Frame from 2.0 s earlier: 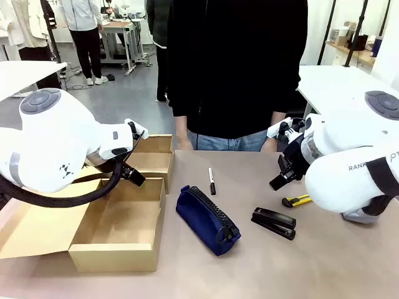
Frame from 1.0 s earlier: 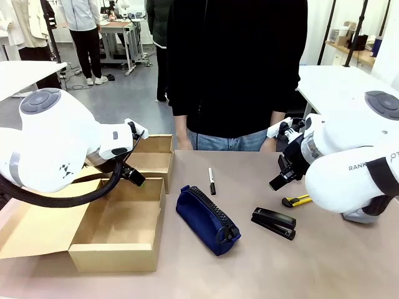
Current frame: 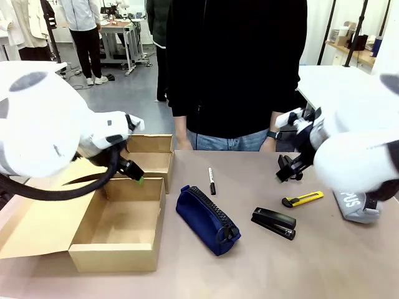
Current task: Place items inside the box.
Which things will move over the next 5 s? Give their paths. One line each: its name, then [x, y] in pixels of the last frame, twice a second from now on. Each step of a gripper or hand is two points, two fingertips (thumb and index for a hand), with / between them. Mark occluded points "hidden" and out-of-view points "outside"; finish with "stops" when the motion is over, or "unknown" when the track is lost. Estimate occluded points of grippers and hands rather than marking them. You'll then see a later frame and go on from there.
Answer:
light gray CAMPUS pencil case: [355, 192] [355, 192] [355, 192] [355, 192] [355, 192] [355, 192] [357, 191] [289, 148] [218, 118] [191, 120] [135, 132]
hand on the left: [192, 153]/[187, 162] [193, 153]/[188, 162] [192, 153]/[187, 162] [190, 153]/[185, 162] [189, 153]/[184, 162] [188, 153]/[183, 161] [189, 152]/[185, 161] [200, 138]/[197, 145] [203, 103]/[201, 117] [185, 95]/[181, 108] [137, 116]/[123, 118]
hand on the right: [260, 153]/[264, 162] [259, 153]/[264, 162] [259, 153]/[263, 162] [256, 153]/[261, 161] [313, 154]/[324, 165] [349, 179]/[370, 188] [362, 187]/[378, 197] [292, 136]/[303, 139] [204, 102]/[208, 113] [194, 95]/[198, 104] [243, 136]/[246, 143]
robot's left gripper: [133, 178]/[111, 167] [40, 139]/[32, 143] outside outside outside stops
robot's right gripper: [295, 166]/[273, 178] [380, 128]/[371, 125] outside outside outside outside outside outside outside [302, 189]/[290, 187] [311, 192]/[297, 192]

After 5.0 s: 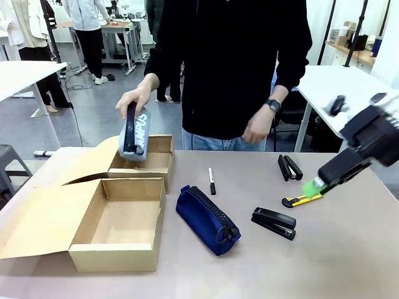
light gray CAMPUS pencil case: [135, 132] [132, 149] [134, 156] [135, 159] [135, 158] [135, 158] [135, 158] [135, 158] [135, 158] [135, 158] hidden
navy blue CAMPUS pencil case: [208, 220] [208, 220] [208, 220] [208, 220] [208, 220] [208, 219] [210, 218] [224, 217] [236, 216] [182, 210] [111, 199]
hand on the left: [137, 116]/[123, 118] [135, 134]/[122, 137] [137, 146]/[124, 150] [148, 151]/[137, 155] [173, 149]/[165, 155] [169, 147]/[164, 155] [170, 149]/[165, 157] [175, 149]/[169, 157] [194, 146]/[191, 154] [219, 157]/[215, 165] [219, 186]/[210, 190]
hand on the right: [243, 136]/[246, 143] [262, 134]/[265, 144] outside outside [251, 144]/[255, 153] [251, 146]/[256, 155] [252, 149]/[257, 158] outside outside [263, 155]/[267, 164] [264, 154]/[268, 163]
robot's right gripper: [311, 192]/[297, 192] [234, 207]/[209, 216] [212, 202]/[186, 213] [218, 206]/[193, 222] [215, 214]/[197, 225] [211, 217]/[200, 224] [208, 220]/[206, 221] [220, 219]/[218, 220] [237, 219]/[234, 220] [190, 205]/[187, 205] [102, 207]/[98, 206]

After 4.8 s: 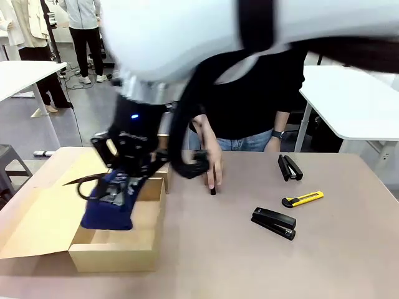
navy blue CAMPUS pencil case: [115, 197] [105, 202] [106, 196] [108, 209] [110, 222] [114, 226] [118, 224] stops
white marker with black cap: [212, 181] [212, 181] [181, 136] hidden hidden hidden [158, 168] stops
hand on the left: [220, 183]/[211, 188] [218, 190]/[209, 192] [187, 140]/[178, 146] [177, 145]/[168, 151] [167, 151]/[158, 156] outside outside outside outside [171, 150]/[165, 158] [176, 150]/[171, 158]
hand on the right: [264, 154]/[268, 163] [264, 154]/[268, 163] [264, 155]/[268, 164] outside outside outside outside outside [251, 153]/[256, 161] stops
robot's right gripper: [117, 193]/[113, 192] [103, 201]/[99, 200] [104, 193]/[102, 192] [105, 203]/[102, 203] [107, 218]/[104, 218] [108, 227]/[106, 227] [116, 225]/[103, 224] [121, 224]/[98, 222] [135, 198]/[99, 193] [224, 176]/[189, 162] [208, 175]/[173, 161]

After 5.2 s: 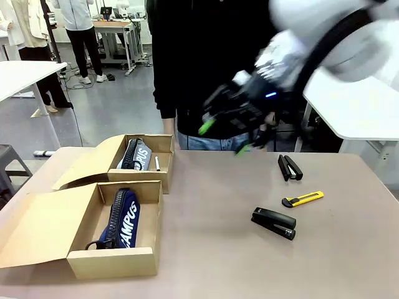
black stapler: [274, 223] [274, 223] [274, 223] [268, 204] [259, 181] [242, 156] [212, 128] [170, 130] [150, 150] [150, 162] [151, 162]
hand on the left: [179, 149]/[173, 158] [185, 150]/[180, 159] [183, 150]/[178, 159] [188, 147]/[183, 154] [194, 142]/[190, 149] [198, 136]/[194, 143] [196, 125]/[196, 135] [173, 133]/[165, 141] [156, 151]/[143, 154] [155, 158]/[142, 162] [158, 152]/[146, 157]
hand on the right: [252, 153]/[257, 161] [255, 153]/[259, 162] [239, 136]/[238, 149] [251, 157]/[265, 171] [253, 159]/[268, 171] [245, 148]/[258, 160] [224, 119]/[228, 133] [235, 133]/[238, 143] [257, 152]/[262, 161] stops
robot's right gripper: [225, 158]/[193, 138] [346, 143]/[341, 105] [357, 190]/[361, 156] [353, 189]/[358, 155] [354, 188]/[358, 155] [354, 189]/[358, 155] [330, 174]/[315, 152] [335, 164]/[311, 150] [304, 159]/[281, 155] [299, 162]/[276, 161] [293, 167]/[270, 166]

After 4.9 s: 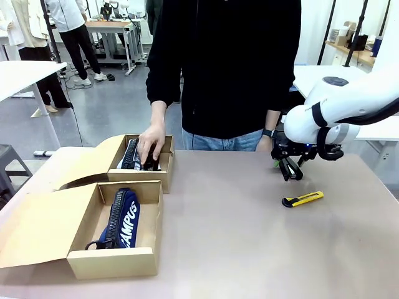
black stapler: [290, 168] [290, 168] [289, 169] [304, 160] [346, 162] [372, 191] [337, 199] hidden hidden [371, 131] [284, 163]
yellow utility knife: [302, 199] [302, 199] [302, 199] [302, 199] [302, 199] [302, 199] [302, 199] [302, 200] [276, 175] [236, 145] [186, 124]
hand on the left: [155, 159]/[142, 164] [169, 123]/[161, 132] [182, 149]/[176, 154] [172, 149]/[166, 156] [170, 150]/[164, 158] [175, 149]/[170, 157] [186, 150]/[180, 159] [187, 150]/[182, 159] [193, 147]/[189, 153] [210, 136]/[209, 145] [188, 122]/[182, 129]
hand on the right: [256, 153]/[260, 162] [253, 154]/[257, 163] [250, 153]/[254, 161] [250, 152]/[255, 161] [251, 153]/[256, 161] [248, 150]/[252, 156] [275, 168]/[284, 177] [292, 191]/[298, 203] [271, 172]/[278, 181] [236, 141]/[238, 150] [228, 126]/[226, 135]
robot's right gripper: [293, 166]/[270, 165] [288, 169]/[272, 168] [286, 168]/[276, 168] [290, 166]/[280, 165] [350, 165]/[340, 160] [367, 200]/[360, 197] [333, 201]/[328, 197] [374, 171]/[370, 162] outside outside [271, 154]/[259, 145]

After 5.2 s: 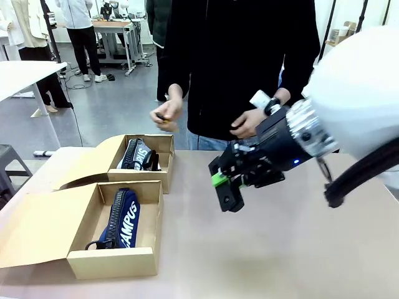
black stapler: [226, 184] [217, 172] [180, 174] [149, 194] [137, 203] [148, 234] stops
yellow utility knife: [165, 119] [158, 145] [165, 164] hidden hidden hidden hidden hidden [165, 164] stops
cardboard box with hinged lid: [123, 163] [123, 163] [123, 163] [123, 163] [123, 163] [123, 163] [123, 163] [123, 163] [123, 163] [123, 163] [127, 153]
hand on the left: [167, 117]/[157, 120] [159, 132]/[149, 138] [169, 135]/[153, 143] [178, 128]/[169, 136] outside outside outside outside [166, 139]/[158, 146] [121, 123]/[123, 132] [113, 94]/[112, 112]
hand on the right: [232, 125]/[231, 132] outside outside outside outside outside outside outside [189, 123]/[191, 129] [108, 147]/[106, 167] [98, 119]/[86, 144]
robot's right gripper: [225, 188]/[211, 182] [233, 179]/[220, 172] [178, 180]/[162, 174] [148, 206]/[131, 205] [139, 206]/[119, 204] [143, 206]/[115, 202] [148, 201]/[112, 195] [179, 178]/[147, 166] [299, 178]/[287, 148] [366, 188]/[371, 154] [367, 190]/[372, 156]

